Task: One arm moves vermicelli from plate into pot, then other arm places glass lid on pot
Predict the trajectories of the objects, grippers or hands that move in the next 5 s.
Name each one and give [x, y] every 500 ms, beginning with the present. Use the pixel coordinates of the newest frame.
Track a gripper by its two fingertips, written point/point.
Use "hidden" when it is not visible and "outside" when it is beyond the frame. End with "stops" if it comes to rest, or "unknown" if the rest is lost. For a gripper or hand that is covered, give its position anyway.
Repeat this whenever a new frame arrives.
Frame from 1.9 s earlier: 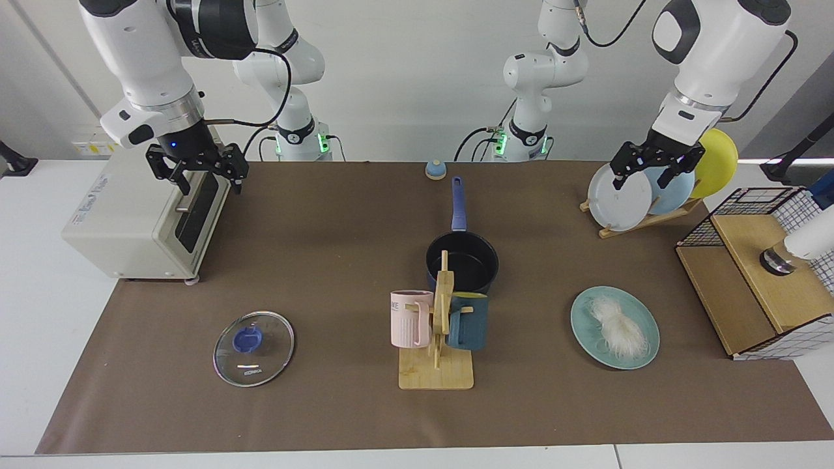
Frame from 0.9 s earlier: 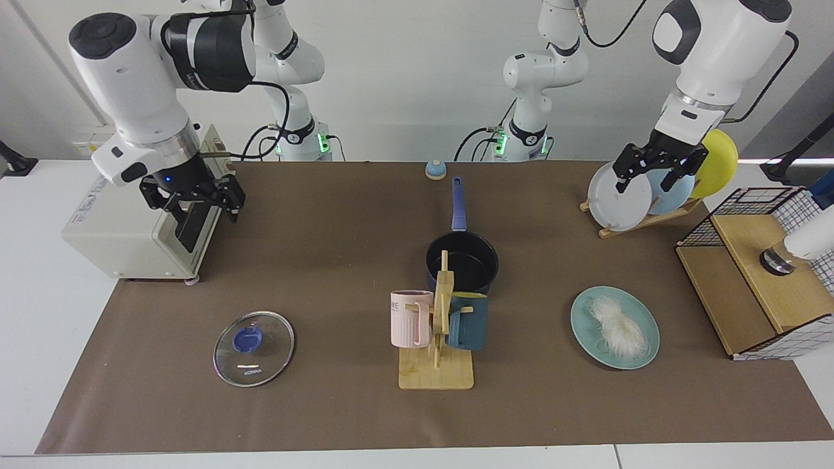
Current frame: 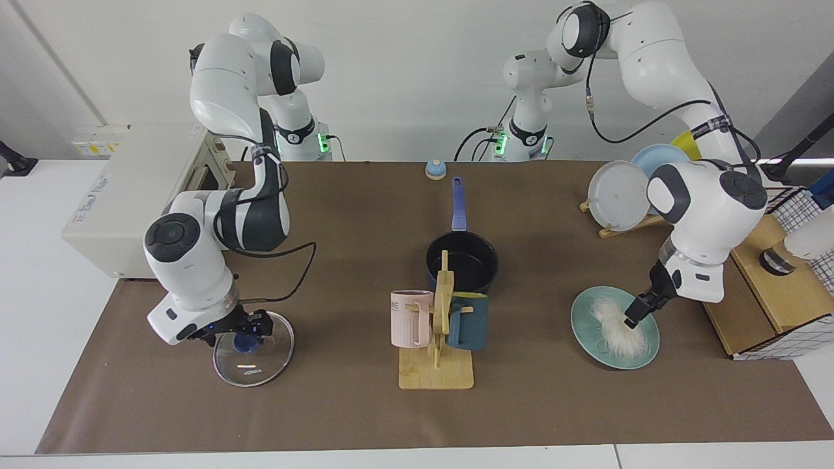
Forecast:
white vermicelli bundle: [619, 327] [619, 327] [619, 327] [619, 327] [579, 287] [515, 273] [476, 261] [468, 266] [465, 271] stops
glass lid with blue knob: [254, 348] [254, 348] [254, 348] [254, 348] [254, 348] [255, 348] [255, 348] [254, 334] [249, 311] [244, 266] [296, 247]
left gripper: [215, 345]/[265, 343] [221, 354]/[268, 350] [223, 356]/[270, 352] [227, 358]/[273, 354] [228, 351]/[272, 348] [233, 350]/[267, 348] [236, 349]/[266, 347] [233, 334]/[265, 331] [227, 311]/[260, 308] [218, 264]/[253, 262] [274, 243]/[307, 241]
right gripper: [628, 326]/[642, 315] [618, 341]/[632, 328] [606, 343]/[621, 330] [605, 340]/[612, 332] [565, 293]/[571, 287] [498, 270]/[505, 266] [459, 252]/[465, 250] [450, 258]/[458, 258] [450, 264]/[460, 264] [511, 260]/[528, 253] [585, 227]/[618, 221]

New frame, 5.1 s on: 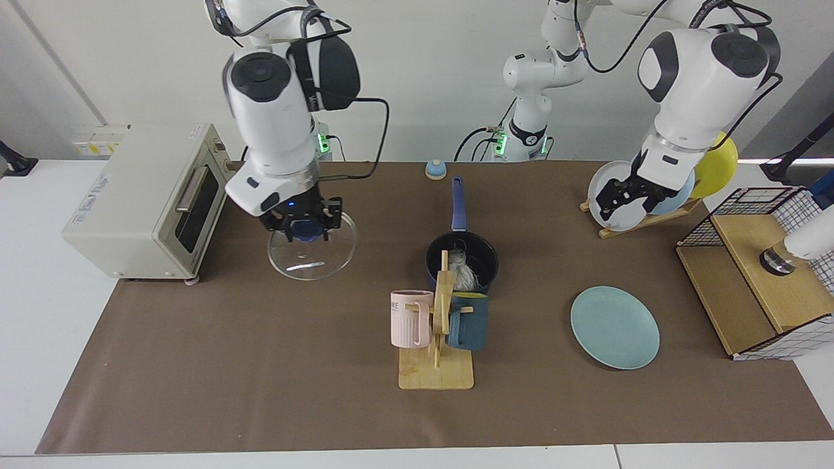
glass lid with blue knob: [311, 244] [426, 238] [448, 257] [458, 260] stops
left gripper: [291, 240]/[323, 238] [414, 233]/[444, 233] [438, 249]/[465, 249] [449, 251]/[476, 251] [452, 250]/[480, 250] [451, 250]/[481, 250] [444, 251]/[489, 251] [436, 240]/[483, 240] [392, 200]/[444, 200] [300, 183]/[357, 187] [220, 190]/[273, 198]
right gripper: [602, 218]/[640, 212] [617, 211]/[658, 208] stops

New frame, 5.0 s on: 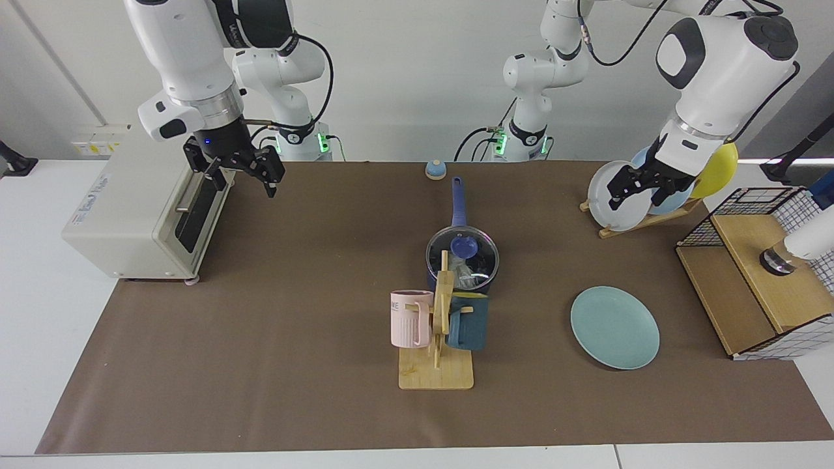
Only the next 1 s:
left gripper: [219, 189]/[272, 197] [228, 202]/[276, 210] [231, 213]/[275, 220]

